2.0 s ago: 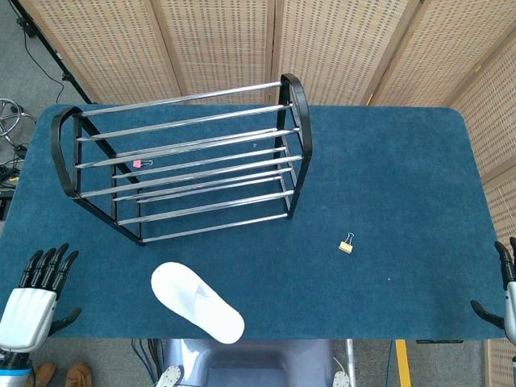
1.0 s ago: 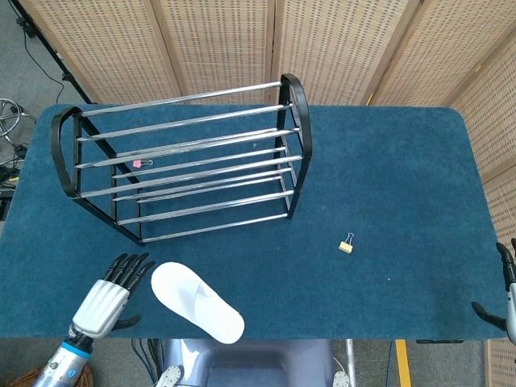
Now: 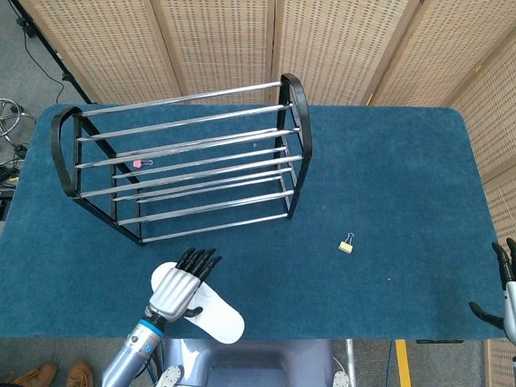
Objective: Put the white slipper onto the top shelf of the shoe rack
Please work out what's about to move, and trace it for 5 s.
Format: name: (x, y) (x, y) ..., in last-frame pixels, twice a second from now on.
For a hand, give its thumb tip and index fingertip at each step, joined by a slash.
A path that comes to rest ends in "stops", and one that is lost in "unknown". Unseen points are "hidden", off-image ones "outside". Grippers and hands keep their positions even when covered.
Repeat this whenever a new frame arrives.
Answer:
white slipper: (196, 302) (196, 302) (191, 304) (186, 304) (185, 304) (185, 304) (181, 306) (177, 295) (185, 293) (203, 281) (211, 258)
left hand: (202, 310)/(221, 258) (199, 307)/(216, 255) (186, 303)/(201, 250) (175, 301)/(188, 248) (176, 297)/(191, 249) (175, 296)/(184, 274) (177, 294)/(183, 282) (178, 291)/(185, 279) (185, 289)/(193, 278) (202, 282)/(212, 269) (208, 256)/(218, 243)

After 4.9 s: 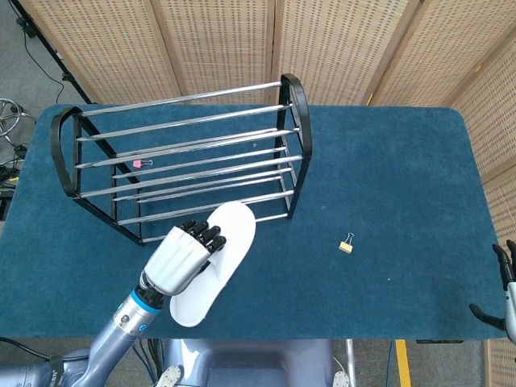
white slipper: (214, 263) (202, 239) (205, 227) (195, 214) (186, 201) (180, 191) (177, 187) stops
left hand: (210, 261)/(220, 248) (201, 236)/(208, 223) (196, 214)/(202, 202) (187, 198)/(193, 183) (180, 183)/(185, 169) (173, 174)/(177, 162) (172, 172)/(178, 149) (173, 181)/(181, 146) (175, 187)/(185, 154) (184, 195)/(197, 162) (198, 206)/(207, 180)

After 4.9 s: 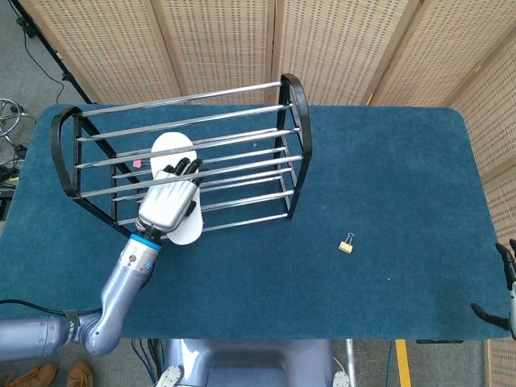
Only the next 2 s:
left hand: (194, 202)/(202, 177) (214, 223)/(231, 192) (196, 266)/(215, 236) (163, 304)/(181, 273) (89, 321)/(95, 282)
right hand: (472, 305)/(497, 244) (472, 305)/(497, 244) (471, 305)/(495, 245) (468, 306)/(492, 246) (464, 308)/(484, 248)

